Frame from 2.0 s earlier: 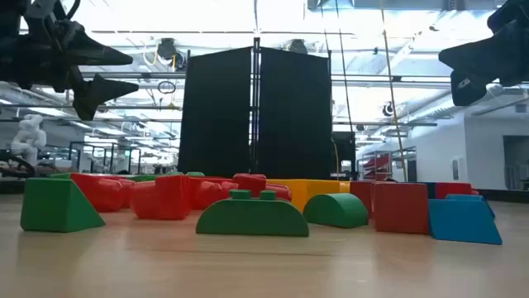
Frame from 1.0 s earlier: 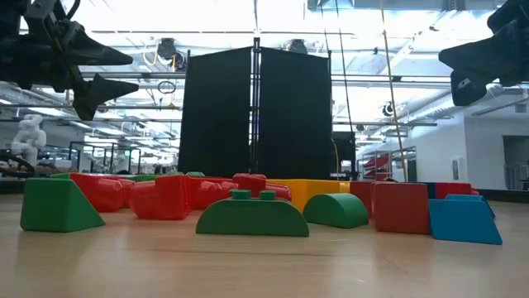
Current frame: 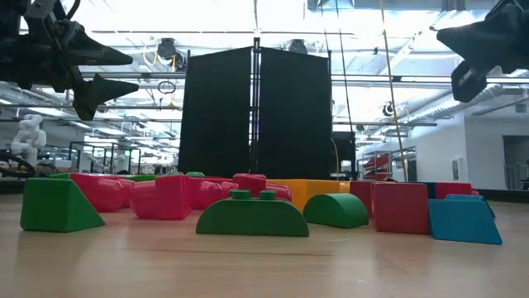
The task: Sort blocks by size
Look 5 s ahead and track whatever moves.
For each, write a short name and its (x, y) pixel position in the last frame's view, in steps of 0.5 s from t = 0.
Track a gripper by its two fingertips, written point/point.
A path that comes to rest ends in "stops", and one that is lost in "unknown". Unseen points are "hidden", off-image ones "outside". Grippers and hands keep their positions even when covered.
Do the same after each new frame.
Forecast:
red studded block: (456, 195) (456, 195) (456, 195) (456, 195) (456, 195) (456, 195) (456, 195) (457, 195) (458, 195) (459, 195) (451, 113)
robot's left gripper: (137, 88)/(130, 62) (137, 88)/(130, 62) (139, 72)/(134, 46) (135, 54)/(133, 27) (134, 46)/(128, 15) (123, 23)/outside (124, 28)/outside (122, 26)/outside (123, 27)/outside stops
robot's right gripper: (440, 33)/(440, 33) outside outside outside outside (440, 92)/(443, 100) (460, 121)/(455, 131) (439, 164)/(446, 168) (445, 208)/(452, 200) (457, 214)/(462, 208) (458, 107)/(458, 110)

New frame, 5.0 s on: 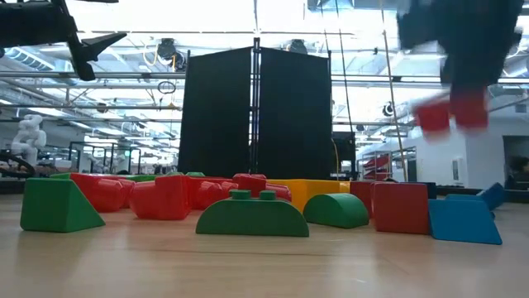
blue rounded block: (489, 198) (491, 199) (498, 199) (505, 199) (503, 197) (499, 196) (494, 195) (474, 187) (431, 148) hidden hidden
robot's left gripper: (125, 29)/outside (128, 35)/(120, 4) (128, 35)/(121, 4) (128, 35)/(121, 4) (128, 33)/(120, 1) (128, 33)/(120, 1) (129, 35)/(122, 3) (130, 36)/(123, 4) (130, 37)/(123, 6) (132, 33)/(122, 0) (131, 23)/outside
robot's right gripper: (458, 107)/(458, 110) outside outside (518, 62)/(519, 69) (511, 139)/(514, 136) (495, 183)/(499, 180) (493, 213)/(495, 207) (500, 215)/(501, 214) (370, 110)/(372, 115) (161, 22)/(164, 32) outside

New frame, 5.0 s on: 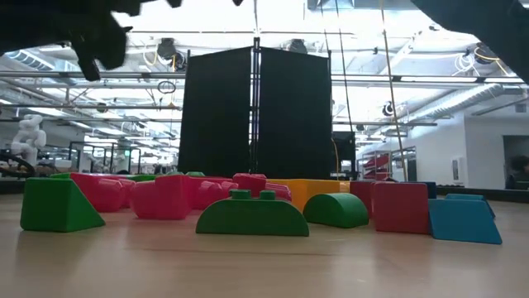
red plastic block: (178, 192) (178, 192) (178, 192) (178, 192) hidden hidden hidden (198, 184) hidden hidden hidden
red studded block: (161, 198) (161, 198) (161, 198) (164, 198) (175, 200) (187, 202) stops
robot's left gripper: (131, 23)/outside (135, 34)/outside (135, 34)/outside (132, 28)/outside (130, 16)/outside (131, 22)/outside (131, 25)/outside (131, 25)/outside (132, 28)/outside (132, 31)/outside (132, 34)/outside
robot's right gripper: outside outside outside outside/(93, 11) (149, 136)/(172, 139) (140, 197)/(167, 191) (159, 210)/(179, 203) (166, 206)/(183, 201) outside/(54, 25) outside outside

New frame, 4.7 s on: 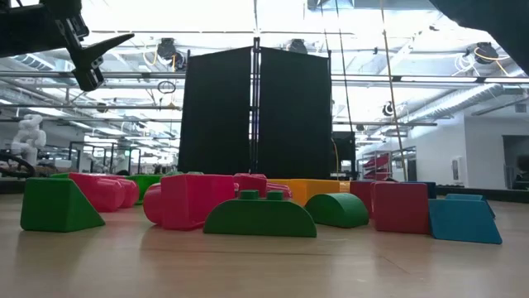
red studded block: (189, 202) (189, 202) (189, 202) (189, 202) (197, 176) (211, 133) (225, 89) hidden hidden hidden hidden
robot's left gripper: (132, 33)/outside (132, 34)/outside (132, 38)/outside (133, 43)/(119, 4) (133, 46)/(120, 7) (133, 48)/(121, 10) (134, 50)/(122, 12) (134, 51)/(123, 14) (136, 56)/(127, 20) stops
robot's right gripper: outside outside outside/(104, 16) (209, 104)/(184, 107) (189, 190)/(162, 176) (180, 206)/(176, 203) (201, 91)/(200, 91) outside outside outside outside/(396, 23)

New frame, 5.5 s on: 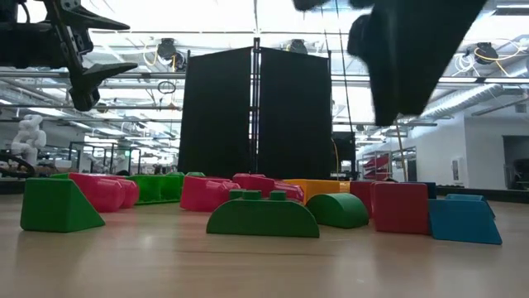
red square block: (401, 208) (400, 203) (396, 167) (492, 46) hidden hidden hidden hidden hidden hidden hidden
red studded block: (368, 199) (369, 199) (379, 197) stops
robot's left gripper: (136, 63)/(127, 28) (135, 66)/(127, 30) (134, 70)/(127, 34) (134, 70)/(127, 34) (135, 69)/(127, 34) (135, 70)/(127, 34) (135, 70)/(127, 35) (134, 77)/(127, 43) (134, 77)/(127, 43) (134, 77)/(127, 43) (133, 85)/(127, 51)
robot's right gripper: (388, 129)/(374, 133) (406, 233)/(387, 207) (396, 212)/(395, 210) (488, 14)/(486, 16) outside outside (448, 8)/(449, 28) (443, 123)/(465, 119) (440, 192)/(475, 185) (483, 194)/(451, 185) (481, 207)/(436, 195)

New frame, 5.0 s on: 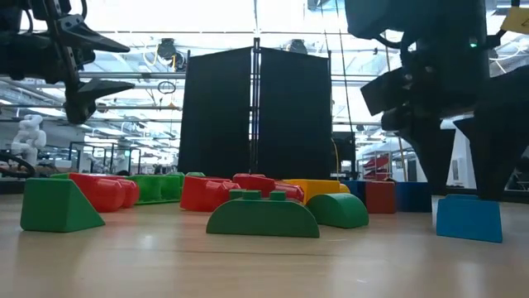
small blue block: (469, 208) (469, 208) (456, 204) (443, 201) hidden hidden hidden hidden hidden hidden hidden
red studded block: (383, 197) (383, 197) (383, 197) (383, 197) (377, 198) (371, 198) stops
robot's left gripper: (133, 85)/(127, 51) (133, 89)/(130, 56) (133, 94)/(129, 62) (132, 95)/(129, 63) (133, 92)/(130, 60) (133, 92)/(130, 59) (133, 93)/(130, 60) stops
robot's right gripper: (481, 207)/(436, 195) (482, 224)/(444, 212) (469, 225)/(430, 214) (454, 218)/(436, 213) (290, 77)/(287, 85) outside outside outside outside (38, 47)/(93, 84) (6, 181)/(81, 179)

